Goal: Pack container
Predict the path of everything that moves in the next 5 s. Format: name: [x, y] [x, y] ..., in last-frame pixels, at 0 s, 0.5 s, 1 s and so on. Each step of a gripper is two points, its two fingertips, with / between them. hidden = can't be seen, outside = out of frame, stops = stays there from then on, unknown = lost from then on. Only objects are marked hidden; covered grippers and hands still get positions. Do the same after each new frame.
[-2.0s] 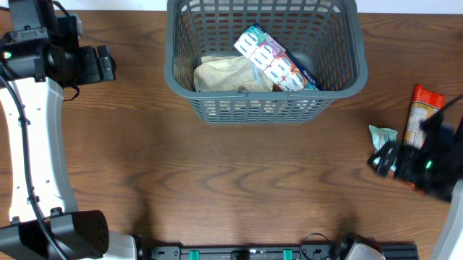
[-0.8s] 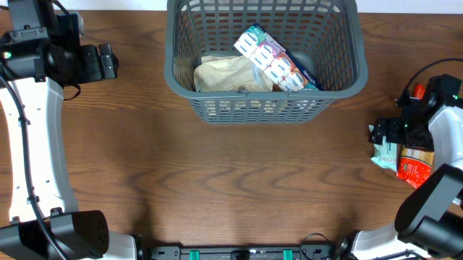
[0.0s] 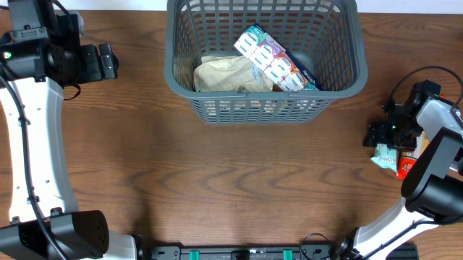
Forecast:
small teal packet: [383, 147] [381, 149] [410, 69] [353, 38] [297, 54] [295, 57] [303, 62] stops
right gripper: [365, 134]/[365, 144] [375, 135]/[373, 144] [400, 59]/[403, 70] [343, 29]/[350, 44] [291, 46]/[292, 59] [289, 51]/[286, 59] [298, 52]/[287, 73] [389, 33]/[392, 46] [447, 82]/[451, 90] [401, 143]/[407, 150] [409, 145]/[416, 152]

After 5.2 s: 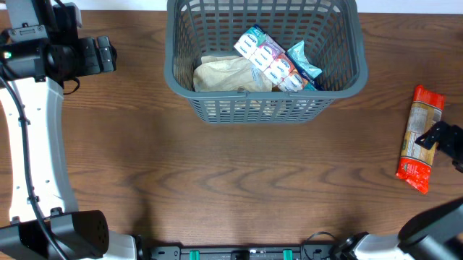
red and yellow spaghetti pack: [420, 138] [420, 138] [420, 138] [420, 135] [420, 122] [420, 109] [385, 65] [329, 18] [281, 42] [261, 71] [259, 92]
left gripper: [116, 51]/[116, 58] [116, 51]/[116, 58] [116, 51]/[116, 58] [115, 50]/[115, 58] [112, 50]/[112, 57] [109, 50]/[109, 57] [104, 50]/[104, 57] [100, 50]/[100, 57] stops
right gripper: [417, 140]/[425, 147] [414, 140]/[422, 145] [420, 129]/[431, 136] [407, 126]/[432, 131] [410, 115]/[431, 120] [412, 103]/[430, 109] [380, 61]/[394, 70] [328, 14]/[335, 29] [286, 36]/[284, 53] [268, 61]/[262, 78] [275, 35]/[278, 49]

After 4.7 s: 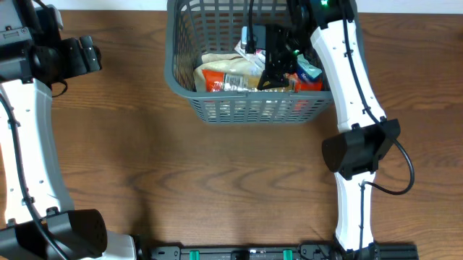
red and yellow spaghetti pack: [261, 83] [257, 98] stops
left gripper: [100, 51]/[100, 58] [100, 51]/[100, 58] [102, 49]/[102, 57] [122, 54]/[122, 62] [129, 85]/[129, 93] [132, 122]/[132, 131] [139, 140]/[139, 148] stops
right gripper: [268, 72]/[261, 89] [281, 10]/[289, 23] [400, 4]/[404, 13] [423, 12]/[426, 24] [414, 36]/[417, 46] [402, 62]/[405, 71] [357, 119]/[360, 128] [347, 140]/[349, 148] [339, 143]/[366, 143] [331, 144]/[385, 135] [327, 143]/[383, 133]

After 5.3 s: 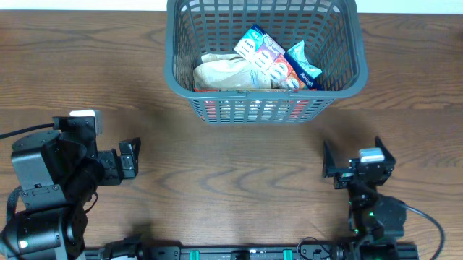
left gripper: [139, 140]/[139, 148] [139, 140]/[139, 148] [139, 140]/[139, 148] [139, 140]/[139, 148] [125, 144]/[141, 152] [73, 159]/[151, 165] [91, 148]/[157, 154] [109, 137]/[163, 143] [110, 143]/[159, 144] stops

